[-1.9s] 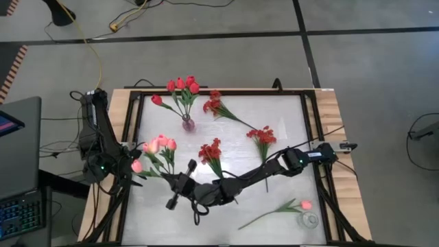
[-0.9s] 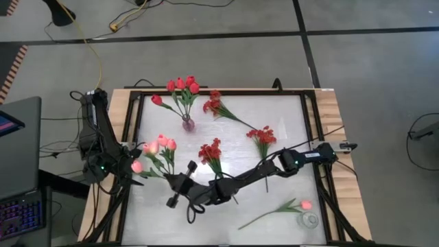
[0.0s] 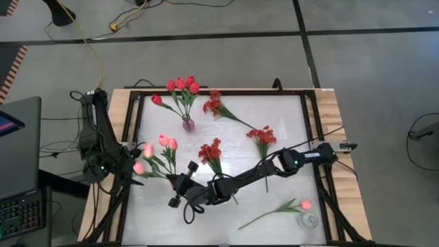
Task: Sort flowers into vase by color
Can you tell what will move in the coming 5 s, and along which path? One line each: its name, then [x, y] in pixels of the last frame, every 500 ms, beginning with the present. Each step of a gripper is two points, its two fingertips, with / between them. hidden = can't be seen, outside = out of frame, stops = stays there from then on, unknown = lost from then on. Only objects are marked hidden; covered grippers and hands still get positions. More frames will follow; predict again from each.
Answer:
robot's left gripper: [147, 178]/[144, 184] [147, 178]/[144, 184] [147, 178]/[144, 184] [147, 178]/[144, 184] [147, 179]/[144, 185] [147, 179]/[143, 185] [146, 180]/[143, 185] [143, 179]/[141, 184] [148, 153]/[149, 158] [159, 151]/[160, 156] [163, 146]/[164, 151]
robot's right gripper: [166, 175]/[167, 174] [166, 175]/[167, 174] [166, 175]/[167, 174] [166, 175]/[167, 174] [165, 177]/[169, 170] [170, 186]/[173, 175] [188, 194]/[189, 183] [219, 185]/[218, 177] [235, 154]/[237, 147] [243, 150]/[246, 145] [250, 155]/[254, 151]

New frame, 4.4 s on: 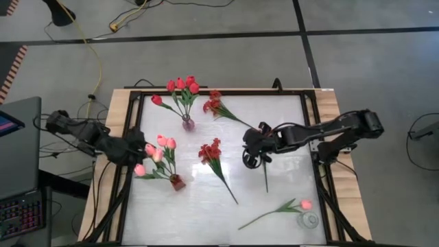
robot's left gripper: [155, 148]/[156, 153] [163, 145]/[164, 150] [164, 146]/[165, 151] stops
robot's right gripper: [243, 147]/[245, 142] [246, 154]/[250, 149] [263, 154]/[268, 153] [250, 167]/[254, 164] [260, 197]/[260, 191] [258, 203]/[258, 196] [256, 204]/[256, 197] [256, 204]/[255, 198] [255, 205]/[252, 195] [254, 206]/[251, 196] [269, 220]/[265, 211]

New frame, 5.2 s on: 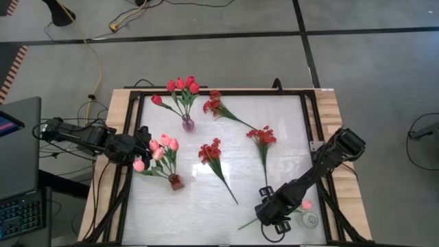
pink tulip: [283, 210] [283, 211] [266, 191] [246, 165] [225, 140] [207, 136] [193, 139] [188, 142] [187, 143] stops
robot's left gripper: [164, 148]/[165, 154] [164, 149]/[165, 154] [164, 148]/[165, 153] [158, 137]/[159, 142] [156, 132]/[158, 137] stops
robot's right gripper: [271, 221]/[267, 212] [270, 216]/[269, 214] [255, 195]/[255, 195] [242, 169]/[242, 169] [215, 151]/[215, 151] [195, 146]/[195, 146] [184, 157]/[184, 157] [180, 157]/[180, 157] [180, 160]/[180, 160] stops

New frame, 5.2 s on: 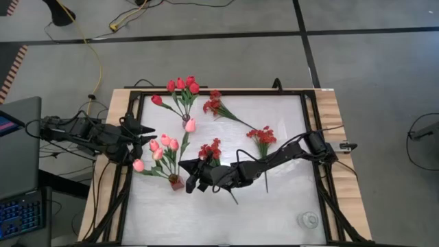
pink tulip: [185, 145] [184, 146] [183, 145] [180, 147] [178, 149] [179, 152] [179, 154] [180, 155] [183, 158] stops
robot's right gripper: [179, 162]/[179, 162] [179, 163]/[179, 164] [176, 163]/[176, 163] [175, 159]/[175, 159] [175, 167]/[175, 167] [176, 170]/[176, 170] [177, 170]/[177, 170] [177, 171]/[177, 171] [177, 171]/[176, 173] [178, 174]/[176, 177] [180, 175]/[175, 179]

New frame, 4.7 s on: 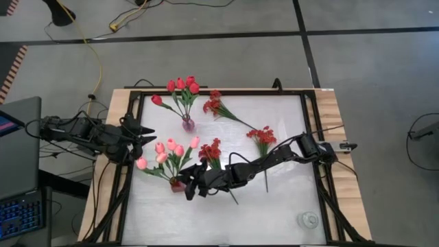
robot's right gripper: [178, 173]/[175, 178] [184, 174]/[179, 177] [186, 181]/[181, 179] [199, 191]/[193, 183] [219, 177]/[216, 167] [204, 138]/[204, 136] [201, 129]/[201, 129] [197, 129]/[197, 129] [195, 139]/[195, 138] [198, 136]/[198, 136] [235, 126]/[235, 125]

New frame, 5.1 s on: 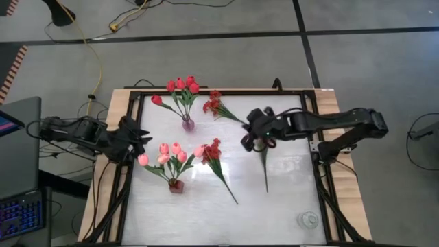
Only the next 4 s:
bunch of small red flowers: [263, 147] [263, 147] [263, 147] [262, 147] [262, 146] [260, 142] [275, 138] [294, 155] [310, 172]
robot's right gripper: [241, 127]/[241, 127] [260, 146]/[263, 143] [263, 152]/[273, 148] [259, 161]/[269, 157] [263, 164]/[266, 162] [264, 160]/[265, 159] [274, 157]/[275, 157] [290, 171]/[290, 169] [309, 191]/[309, 189]

